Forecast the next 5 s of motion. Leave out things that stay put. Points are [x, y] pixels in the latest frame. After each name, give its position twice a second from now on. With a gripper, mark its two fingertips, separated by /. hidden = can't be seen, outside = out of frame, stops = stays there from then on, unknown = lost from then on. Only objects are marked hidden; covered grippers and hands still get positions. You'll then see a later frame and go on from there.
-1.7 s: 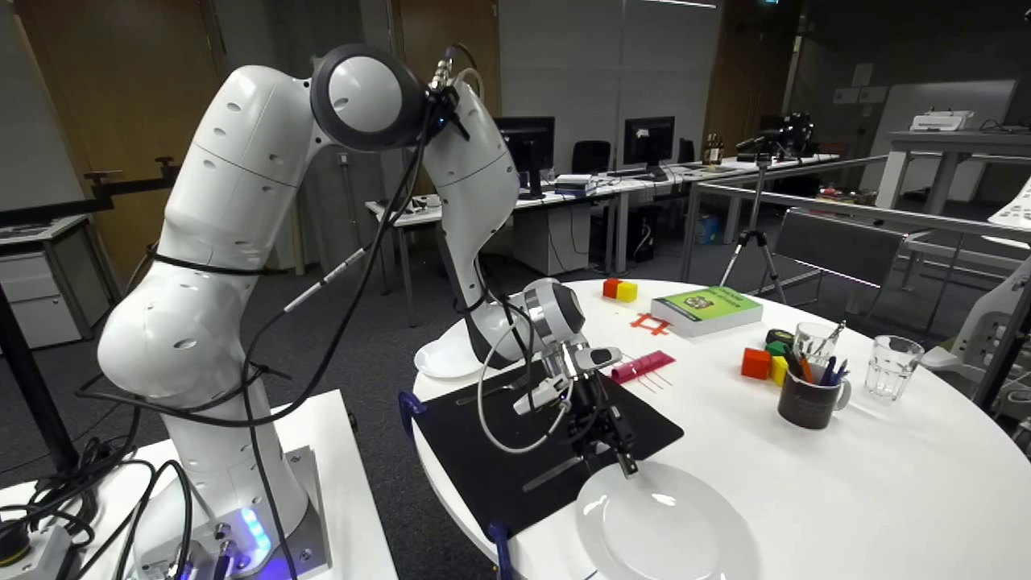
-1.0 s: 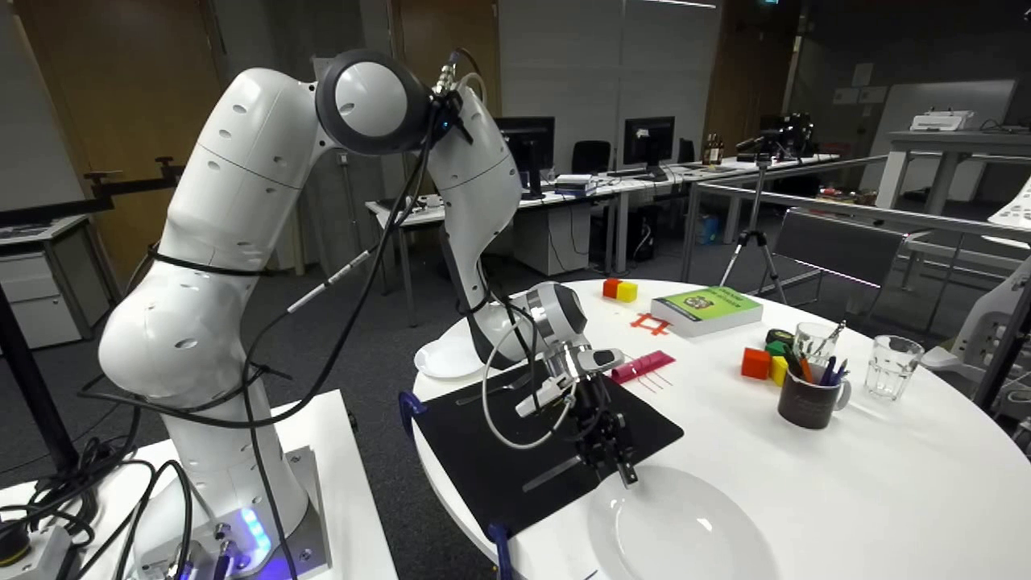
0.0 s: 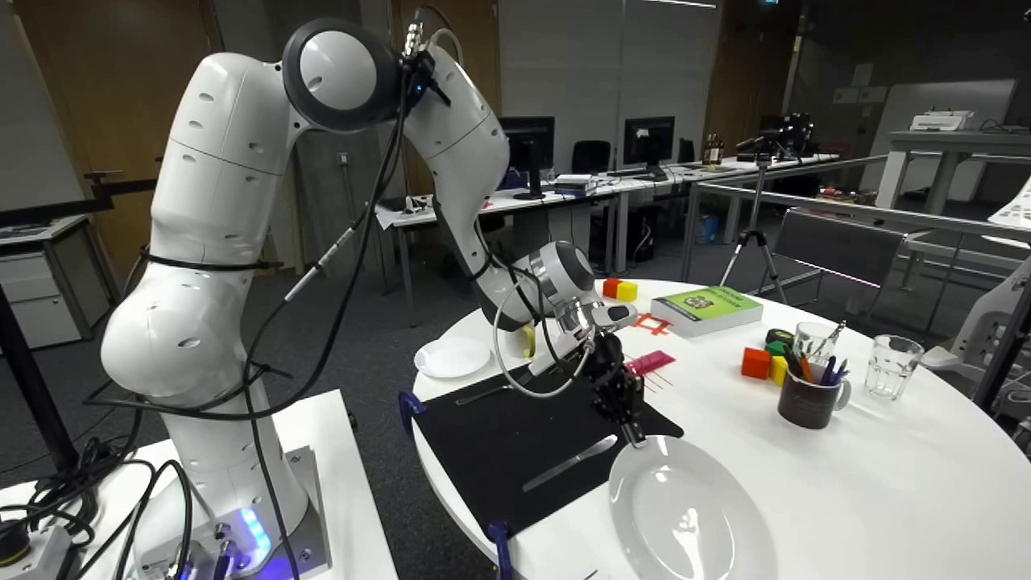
large white plate: [693, 519] [694, 497] [670, 443] [637, 401] [611, 390] [611, 390] [604, 393] [589, 390] [574, 372] [563, 362] [556, 367]
gripper: [641, 445]/[640, 445] [643, 424]/[642, 424] [621, 380]/[620, 381] [588, 348]/[587, 349] [568, 342]/[567, 343] [568, 342]/[567, 343] [564, 349]/[563, 349] [546, 349]/[545, 350] [531, 337]/[530, 338] [518, 331]/[517, 332] [513, 337]/[513, 338]

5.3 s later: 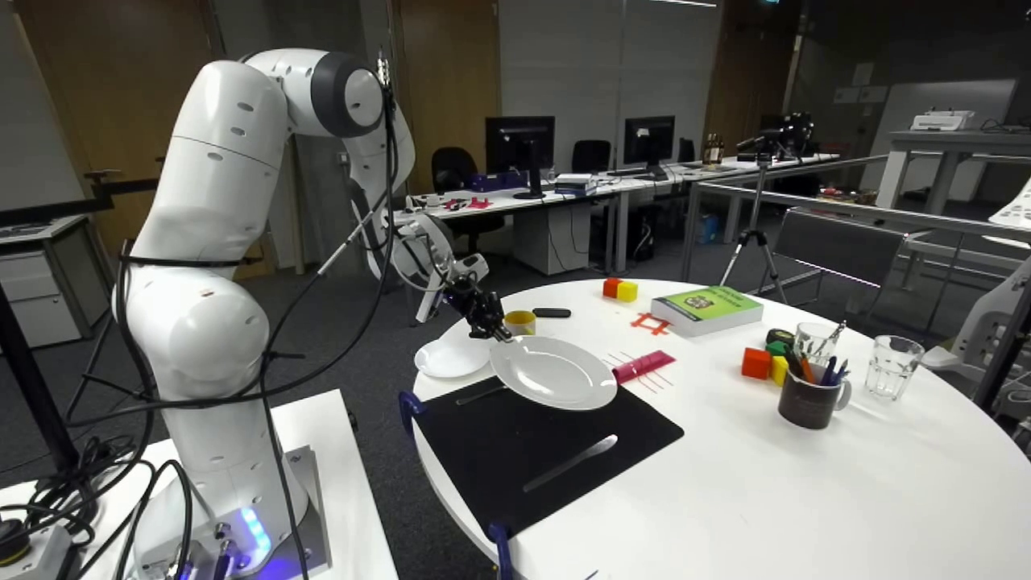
large white plate: [553, 372] [551, 380] [541, 396] [530, 411] [530, 411] [529, 415] stops
gripper: [510, 341]/[510, 342] [509, 347]/[508, 349] [501, 364]/[501, 365] [491, 374]/[490, 375] [491, 375]/[490, 376] [491, 379]/[490, 380] [492, 381]/[491, 382] [493, 382]/[493, 383] [498, 374]/[492, 387] [498, 361]/[486, 388] [495, 350]/[482, 378]

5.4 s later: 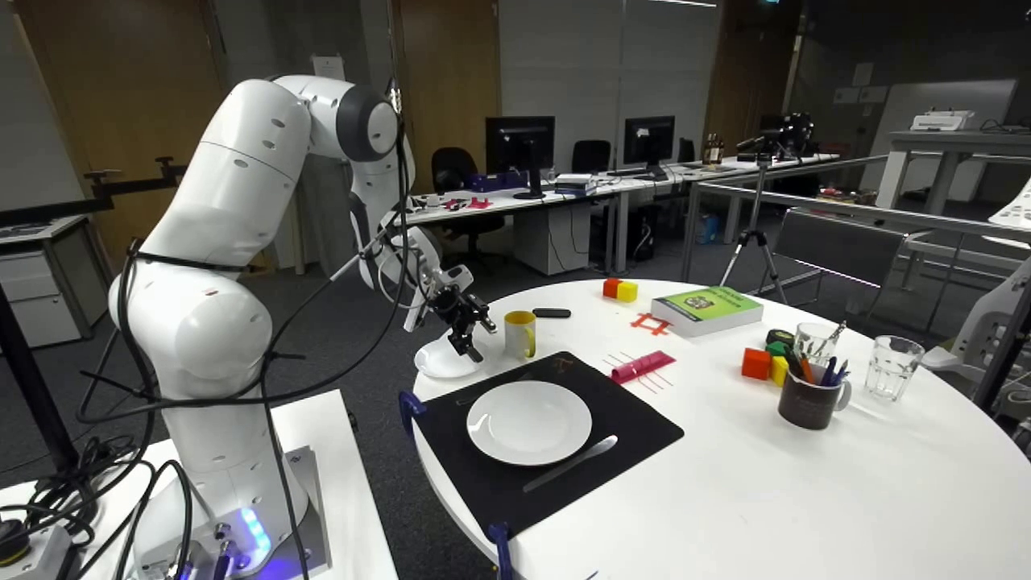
gripper: [495, 332]/[481, 359] [490, 325]/[472, 346] [482, 318]/[463, 334] [476, 320]/[458, 328] [483, 332]/[465, 332] [490, 339]/[472, 333] [502, 352]/[480, 342] [511, 367]/[485, 352] [512, 362]/[484, 345] [508, 347]/[479, 329] [501, 342]/[473, 321]

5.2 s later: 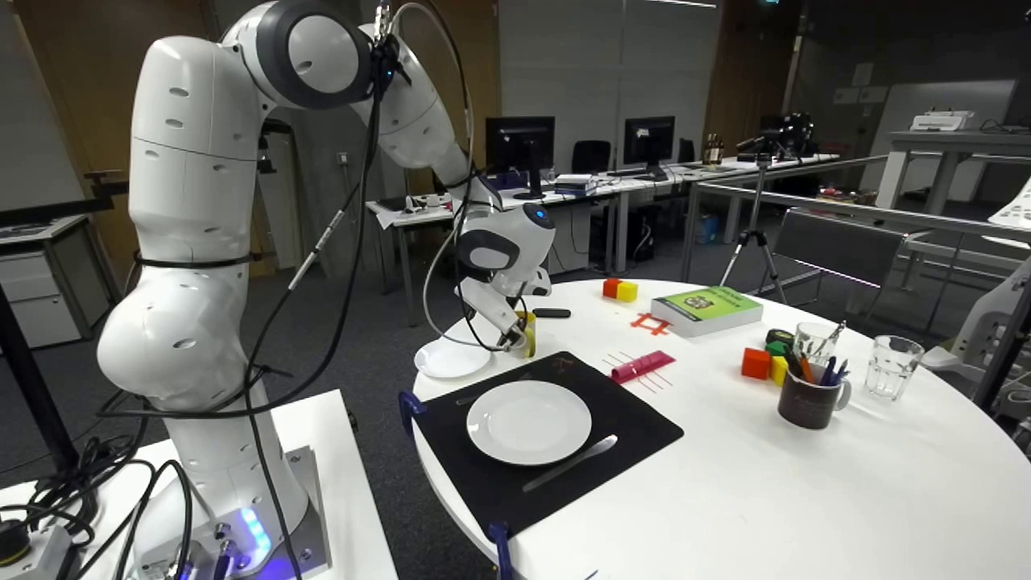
gripper: [499, 344]/[471, 321] [499, 346]/[472, 323] [499, 347]/[472, 324] [501, 349]/[475, 325] [494, 348]/[469, 323] [492, 352]/[467, 326] [492, 359]/[467, 333] [488, 366]/[462, 341] [486, 372]/[461, 346] stops

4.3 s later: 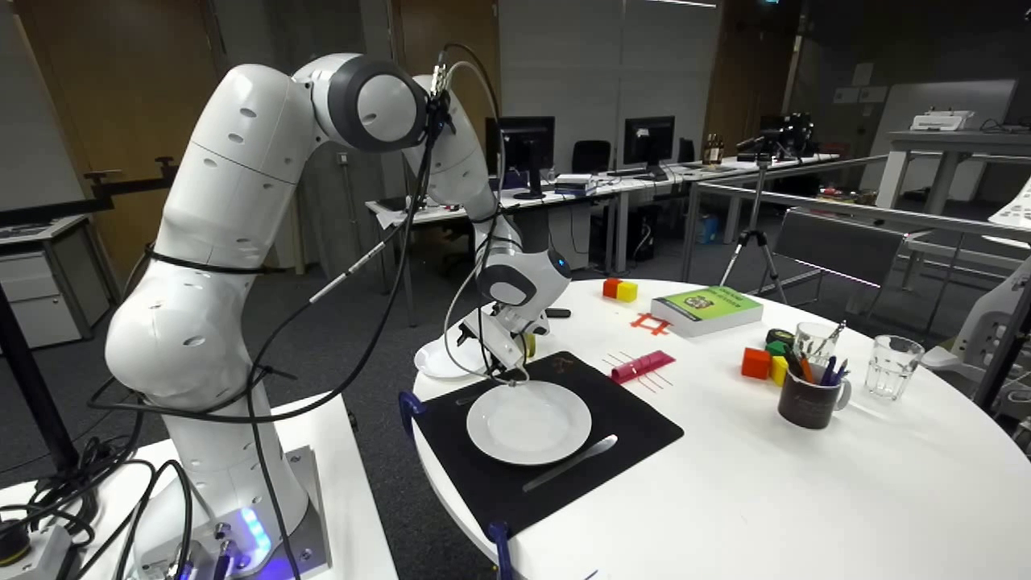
small white saucer: [453, 358] [453, 358] [453, 358] [453, 358] [453, 358] [450, 357] [447, 355] [448, 348] [452, 340] stops
gripper: [485, 373]/[460, 347] [482, 372]/[458, 346] [482, 376]/[458, 349] [481, 376]/[457, 350] [480, 375]/[457, 349] [478, 374]/[455, 348] [471, 372]/[456, 355] [473, 355]/[472, 353] [479, 344]/[479, 344] stops

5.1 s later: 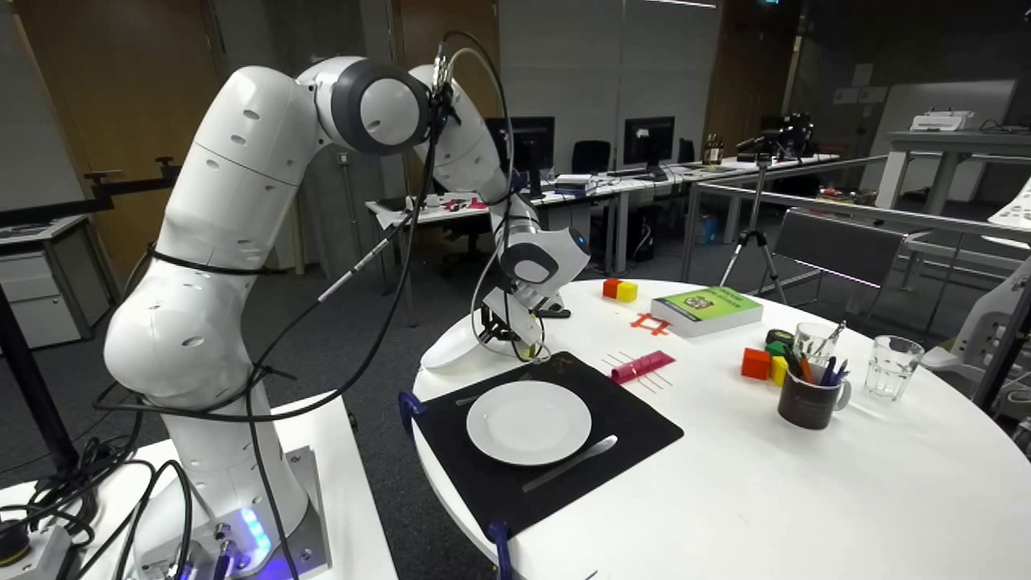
small white saucer: [456, 337] [455, 342] [454, 348] [453, 353] [449, 360] [445, 366] stops
gripper: [482, 342]/[482, 341] [475, 349]/[474, 349] [474, 357]/[474, 356] [480, 363]/[480, 362] [477, 368]/[477, 368] stops

